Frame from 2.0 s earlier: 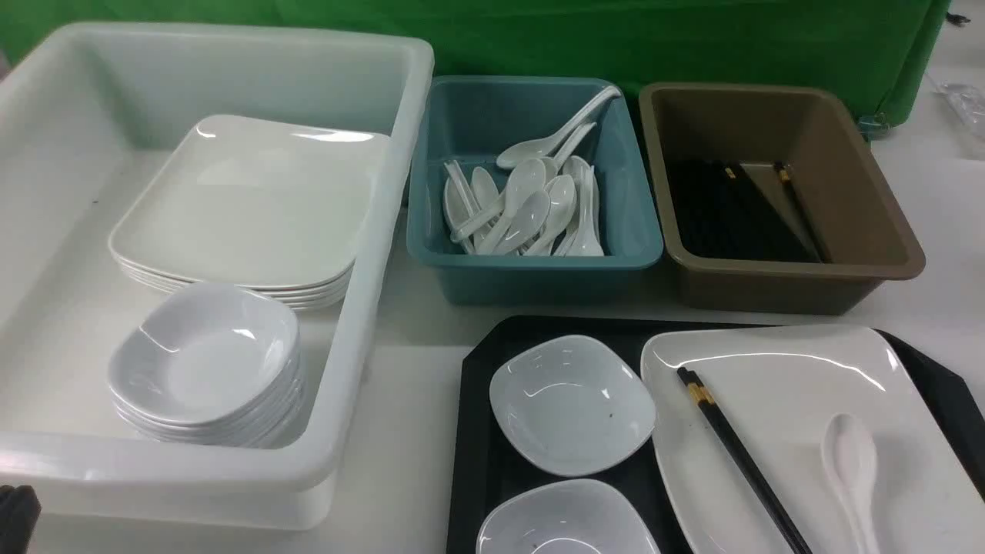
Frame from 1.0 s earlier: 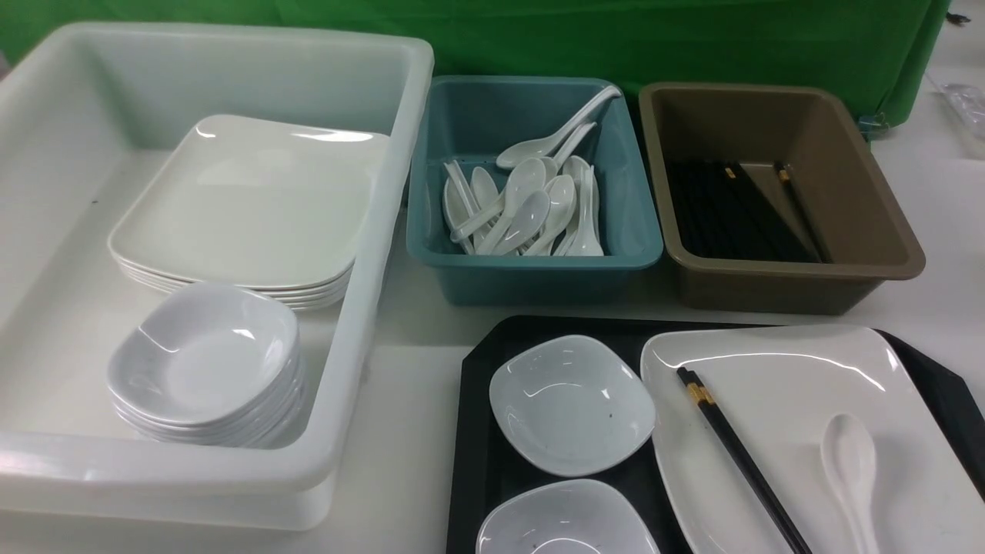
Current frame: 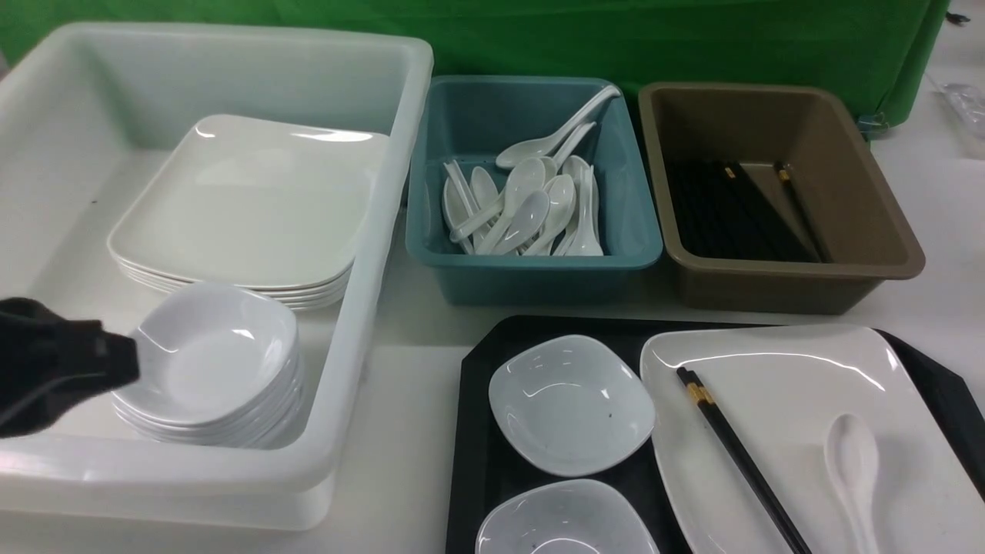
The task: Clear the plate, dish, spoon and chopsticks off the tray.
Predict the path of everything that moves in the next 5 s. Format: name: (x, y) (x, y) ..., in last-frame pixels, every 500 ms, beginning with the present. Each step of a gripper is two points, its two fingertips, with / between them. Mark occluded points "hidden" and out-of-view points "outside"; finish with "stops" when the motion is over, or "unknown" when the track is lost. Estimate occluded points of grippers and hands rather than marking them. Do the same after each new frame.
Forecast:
black chopsticks with gold bands: (749, 466) (749, 466) (751, 465) (779, 340) (786, 151) (743, 157) (732, 204) (729, 214) stops
white soup spoon: (853, 483) (853, 483) (853, 483) (853, 483) (853, 483) (853, 483) (853, 483) (848, 484) (736, 284) (638, 220) (551, 203)
robot's left gripper: (132, 372)/(134, 371) (238, 460)/(238, 460) (242, 446)/(242, 446) (247, 426)/(247, 426) (251, 418)/(252, 418) (248, 432)/(249, 432) (250, 424)/(251, 424) (251, 429)/(252, 429) (250, 432)/(252, 432) (262, 438)/(263, 438) (356, 464)/(358, 464)
robot's right gripper: outside (756, 387)/(811, 371) (697, 426)/(734, 415) (720, 358)/(735, 354) outside (726, 104)/(774, 100) (832, 254)/(849, 250) (786, 467)/(836, 462) (740, 307)/(750, 305) (561, 54)/(579, 53) (688, 42)/(693, 40)

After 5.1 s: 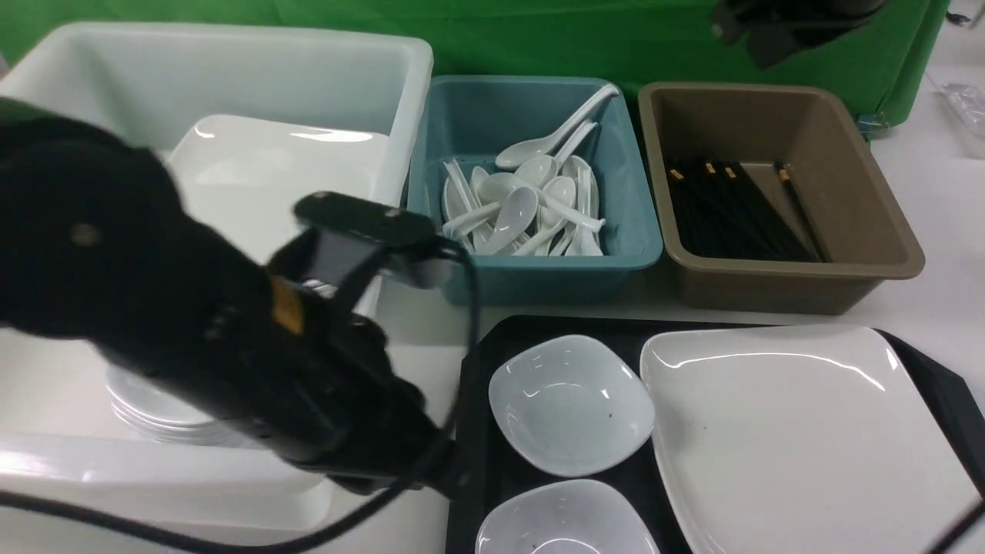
small white dish: (566, 546) (566, 546) (566, 546) (566, 541) (514, 436) (280, 285) (150, 318) (188, 350) (200, 351) stops
robot's left gripper: (411, 462)/(413, 463) (510, 484)/(524, 497) (509, 471)/(555, 524) (517, 521)/(528, 532) (526, 429)/(528, 430) (111, 208)/(113, 208) (81, 333)/(91, 329) (19, 263)/(81, 243) (461, 279)/(462, 280) (529, 312)/(556, 328) (520, 335)/(562, 364)

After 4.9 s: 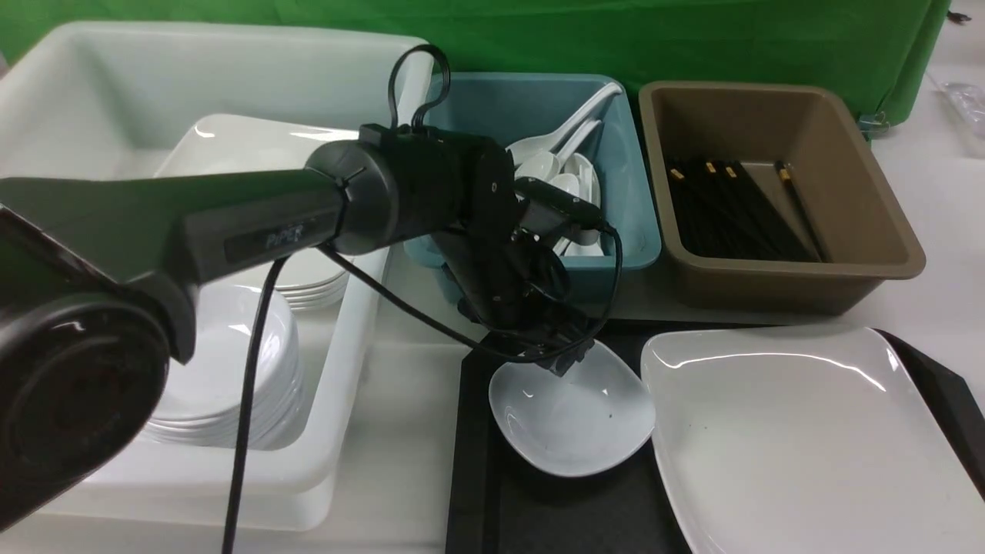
small white dish: (571, 405) (569, 408) (576, 425) (483, 240) (302, 236) (200, 320) (195, 345) (195, 345) hidden hidden (195, 345)
large white square plate: (813, 455) (813, 455) (813, 455) (813, 455) (813, 455) (813, 455) (813, 455) (813, 455) (813, 455) (804, 454) (760, 446)
robot's left gripper: (519, 336)/(561, 365) (515, 377)/(540, 394) (526, 379)/(530, 382) (525, 225)/(526, 226) (148, 167)/(150, 166) (115, 305)/(127, 303) (148, 210)/(194, 208) (641, 343)/(650, 346) (626, 363)/(688, 382) (655, 368)/(677, 373) (642, 329)/(650, 331)

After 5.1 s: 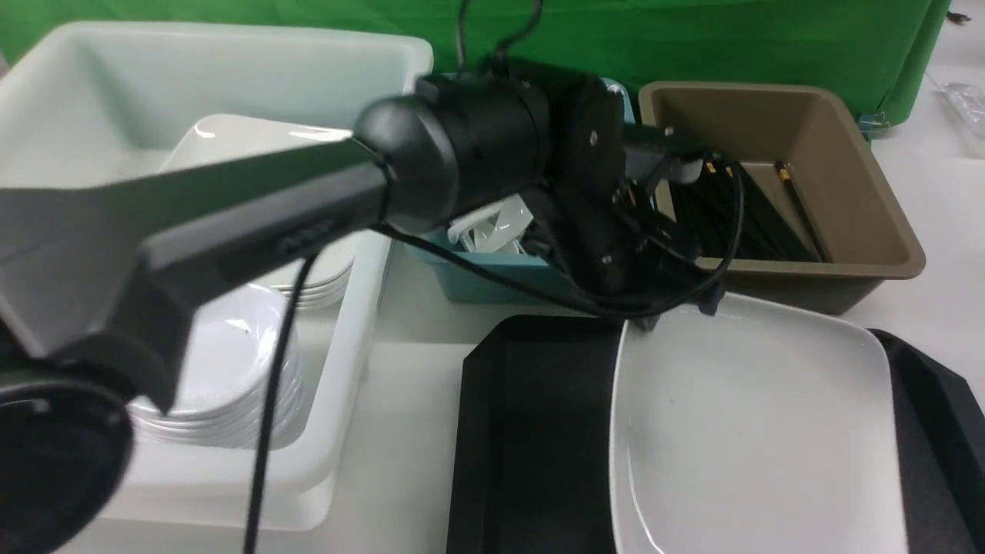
large white square plate: (754, 445) (659, 360) (609, 327) (544, 211) (366, 61) (178, 56) (206, 131) (226, 157) (245, 184) (254, 197) (254, 197)
robot's left gripper: (637, 312)/(643, 315) (601, 186)/(603, 187) (544, 146)/(547, 147) (521, 61)/(525, 62) outside outside (92, 133)/(94, 130) (104, 197)/(120, 184) (70, 164)/(106, 150) (218, 71)/(218, 71) (128, 425)/(128, 425)

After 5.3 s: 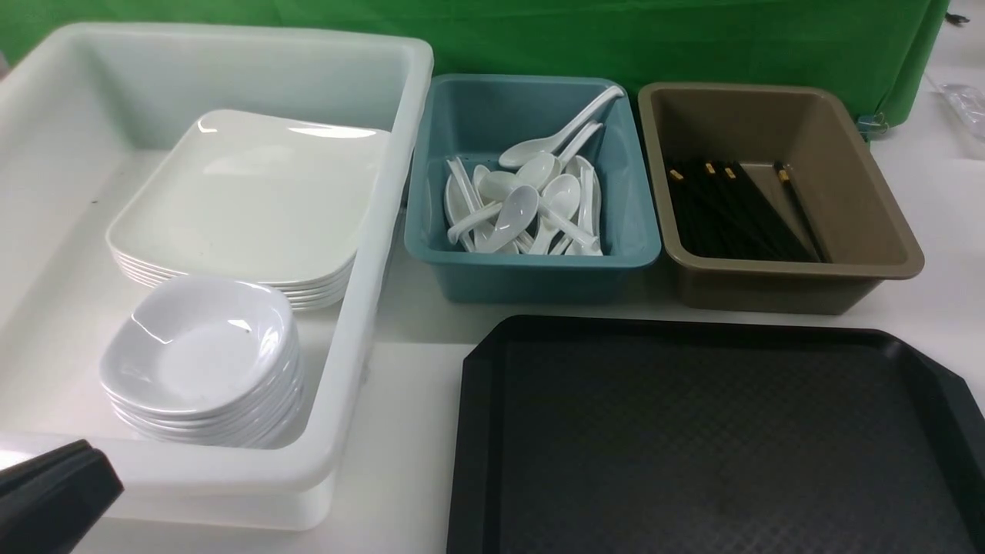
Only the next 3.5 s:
robot's left gripper: (95, 467)/(96, 468) (90, 462)/(91, 463) (27, 473)/(29, 474) (37, 495)/(39, 495) stops

